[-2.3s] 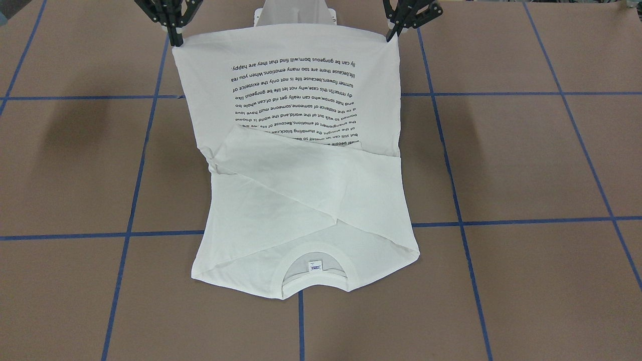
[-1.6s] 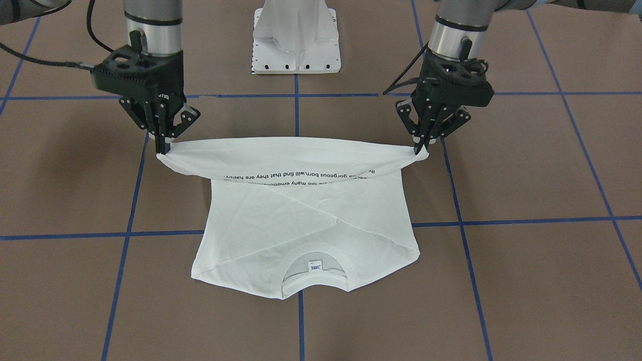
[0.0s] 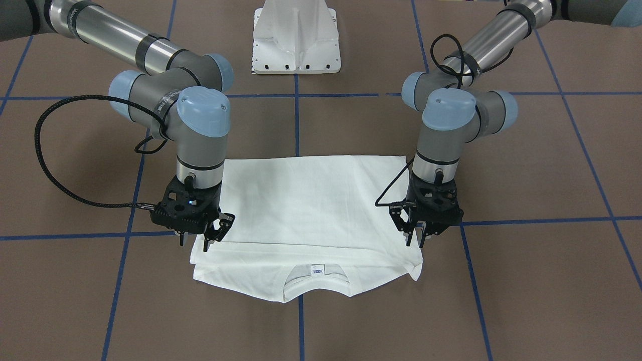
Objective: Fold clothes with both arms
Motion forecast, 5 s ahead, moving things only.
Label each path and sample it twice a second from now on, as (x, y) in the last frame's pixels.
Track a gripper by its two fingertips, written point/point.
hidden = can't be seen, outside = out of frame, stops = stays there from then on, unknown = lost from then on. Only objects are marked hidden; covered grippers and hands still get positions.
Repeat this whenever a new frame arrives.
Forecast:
white T-shirt: (309, 223) (309, 223) (309, 223) (309, 223) (331, 226) (367, 233) (393, 241) (398, 252) stops
robot's left gripper: (419, 245)/(410, 244) (425, 197)/(391, 189) (414, 175)/(384, 167) (407, 170)/(379, 162) (391, 167)/(389, 166) (429, 182)/(428, 182) (512, 265)/(510, 265) (508, 319)/(506, 318) (510, 300)/(483, 291) (525, 283)/(481, 269) (529, 278)/(486, 266)
robot's right gripper: (205, 249)/(185, 244) (212, 224)/(170, 218) (212, 218)/(169, 213) (212, 218)/(169, 213) (214, 216)/(172, 212) (219, 213)/(177, 209) (228, 208)/(187, 204) (244, 203)/(204, 200) (270, 217)/(232, 210) (309, 247)/(275, 239) (326, 250)/(295, 244)

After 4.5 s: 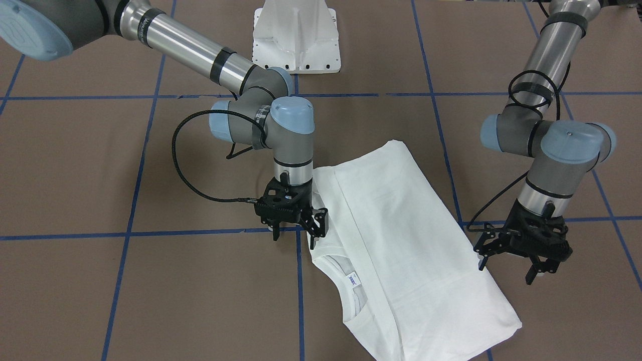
white T-shirt: (400, 257) (400, 257) (401, 257) (401, 257) (401, 257) (371, 248) (331, 236) (316, 230) (309, 227) stops
robot's right gripper: (311, 248)/(277, 240) (326, 250)/(296, 244) (328, 248)/(301, 243) (326, 249)/(302, 245) (316, 247)/(313, 247) (307, 232)/(307, 232) (254, 194)/(254, 194) (242, 168)/(240, 167) (259, 169)/(230, 165) (280, 201)/(242, 191) (289, 244)/(252, 232)

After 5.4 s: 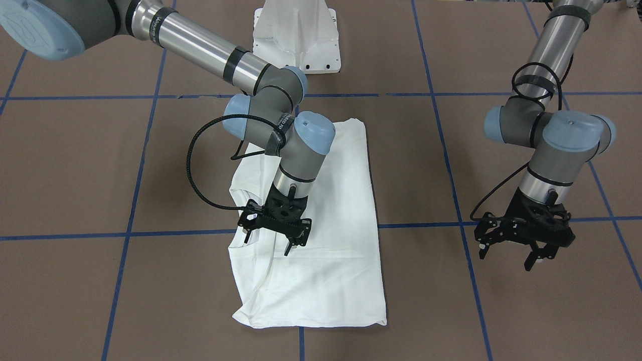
robot's right gripper: (284, 253)/(248, 242) (274, 251)/(239, 240) (269, 249)/(233, 237) (251, 238)/(217, 226) (206, 238)/(171, 226) (232, 242)/(192, 232) (269, 266)/(229, 256) (274, 269)/(237, 260) (268, 264)/(231, 256) (259, 256)/(223, 249) (223, 257)/(187, 253)

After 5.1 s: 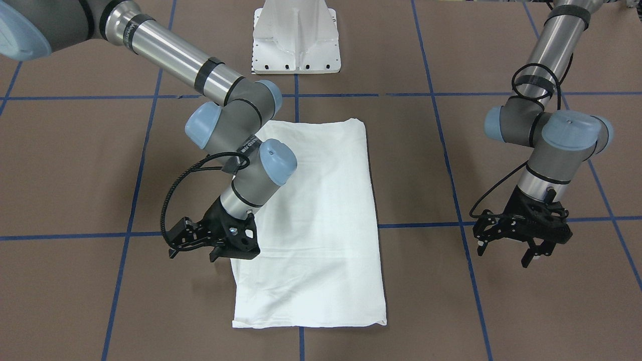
robot's left gripper: (521, 265)/(481, 254) (520, 265)/(479, 253) (495, 249)/(457, 237) (440, 195)/(408, 182) (401, 150)/(372, 140) (378, 145)/(348, 137) (366, 140)/(343, 134) (366, 140)/(345, 135) (367, 140)/(346, 135) (363, 137)/(344, 132) (355, 135)/(349, 133)
robot's right gripper: (211, 259)/(174, 255) (212, 256)/(171, 254) (233, 210)/(191, 213) (232, 151)/(196, 154) (237, 129)/(205, 131) stops

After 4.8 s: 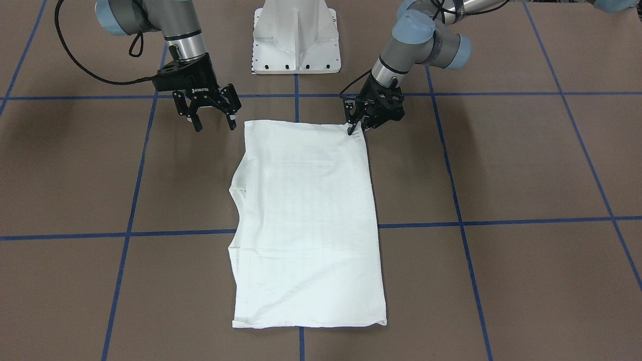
white T-shirt: (307, 226) (307, 226) (307, 226) (307, 226) (307, 226) (307, 226) (307, 226) (307, 226) (307, 225) (304, 199) (302, 174)
robot's left gripper: (361, 136)/(345, 132) (351, 133)/(350, 133) (350, 133)/(349, 132) (350, 132)/(349, 132) (350, 133)/(349, 133) (350, 133)/(349, 133) (350, 133)/(349, 133) (350, 133)/(349, 133) (350, 133)/(349, 133) (346, 127)/(345, 127) (343, 82)/(342, 82)
robot's right gripper: (233, 130)/(201, 132) (239, 127)/(210, 128) (262, 131)/(237, 125) (273, 135)/(248, 127) (277, 131)/(254, 122) (279, 132)/(256, 123) (281, 134)/(259, 125) (282, 137)/(261, 128) (273, 136)/(271, 135) (272, 131)/(270, 131) (265, 80)/(263, 80)

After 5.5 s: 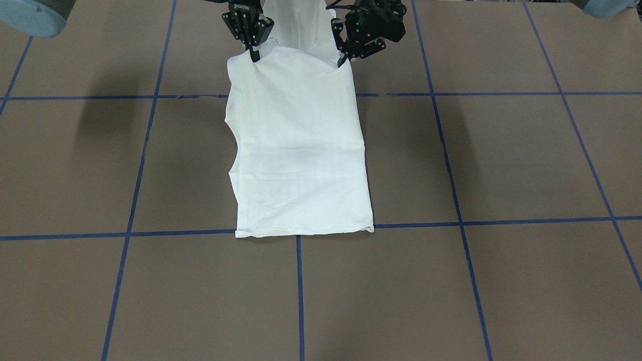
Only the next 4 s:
white T-shirt: (299, 146) (300, 162) (300, 178) (302, 193) (302, 195) (302, 199) (301, 205) stops
robot's left gripper: (341, 68)/(340, 68) (352, 106)/(350, 106) (356, 165)/(355, 165) (358, 201)/(357, 201) (361, 211)/(356, 210) (387, 213)/(356, 205) (412, 218)/(374, 205) stops
robot's right gripper: (256, 63)/(254, 62) (263, 93)/(260, 93) (270, 135)/(267, 134) (281, 178)/(279, 177) (272, 202)/(269, 201) (278, 209)/(259, 201) (298, 211)/(266, 195) (285, 235)/(252, 220) (250, 267)/(213, 251)

